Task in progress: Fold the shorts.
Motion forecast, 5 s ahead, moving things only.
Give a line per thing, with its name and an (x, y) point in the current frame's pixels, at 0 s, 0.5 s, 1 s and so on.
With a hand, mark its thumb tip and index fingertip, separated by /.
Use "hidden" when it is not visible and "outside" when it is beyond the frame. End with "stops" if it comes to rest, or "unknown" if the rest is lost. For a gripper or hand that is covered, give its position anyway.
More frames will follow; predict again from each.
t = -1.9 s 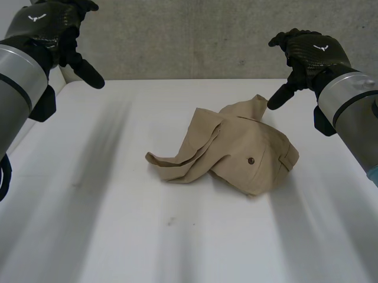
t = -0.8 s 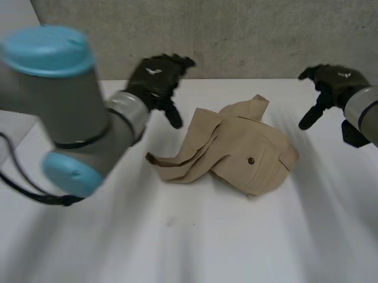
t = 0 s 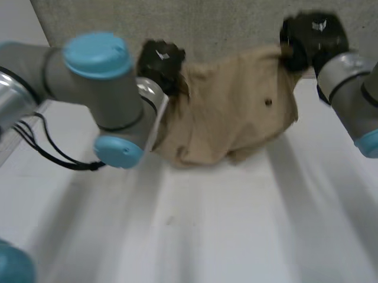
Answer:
khaki shorts: (226, 108) (215, 152) (222, 157) (204, 141) (186, 125) (183, 146) (194, 66) (192, 98) (197, 128) (200, 139) (205, 157)
left robot hand: (179, 88)/(183, 68) (125, 155)/(135, 120) (121, 179)/(130, 132) (109, 129)/(115, 92) (97, 79)/(100, 52) (107, 75)/(110, 57) outside (131, 131)/(133, 115) (130, 163)/(133, 144) (128, 186)/(135, 166) (129, 201)/(143, 175)
right robot hand: (287, 65)/(283, 47) (273, 137)/(262, 119) (272, 177)/(259, 154) (286, 129)/(274, 107) (301, 81)/(290, 59) (293, 75)/(281, 55) outside (244, 144)/(234, 125) (260, 159)/(249, 140) (269, 173)/(257, 152) (280, 185)/(266, 166)

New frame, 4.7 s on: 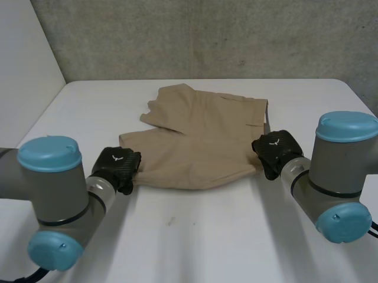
khaki shorts: (200, 141) (208, 168) (215, 189) (215, 190) (218, 184) (227, 147) (224, 153) (224, 153) (227, 155) (229, 158) (231, 160)
left robot hand: (128, 191)/(136, 171) (130, 207)/(148, 178) (132, 227)/(157, 190) (135, 257)/(152, 222) (140, 221)/(153, 195) (165, 117)/(169, 100) (172, 113)/(178, 69) (148, 174)/(151, 119) (150, 149)/(150, 89) (151, 125)/(149, 60) (152, 100)/(149, 30)
right robot hand: (270, 177)/(258, 156) (287, 191)/(271, 172) (300, 203)/(282, 186) (298, 205)/(282, 188) (299, 190)/(283, 172) (291, 127)/(283, 108) (279, 118)/(275, 72) (290, 180)/(284, 140) (260, 176)/(249, 132) (231, 173)/(215, 124) (201, 170)/(180, 116)

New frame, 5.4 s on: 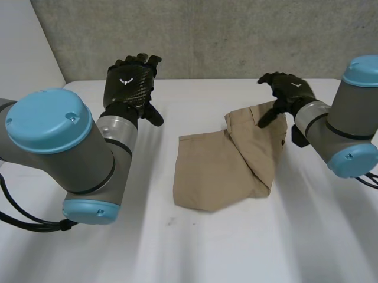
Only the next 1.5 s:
khaki shorts: (231, 160) (230, 161) (215, 159) (213, 172)
left robot hand: (159, 122)/(158, 59) (158, 126)/(157, 64) (152, 122)/(150, 60) (152, 117)/(149, 54)
right robot hand: (261, 124)/(260, 81) (234, 131)/(233, 113) (197, 170)/(176, 156) (195, 172)/(168, 122)

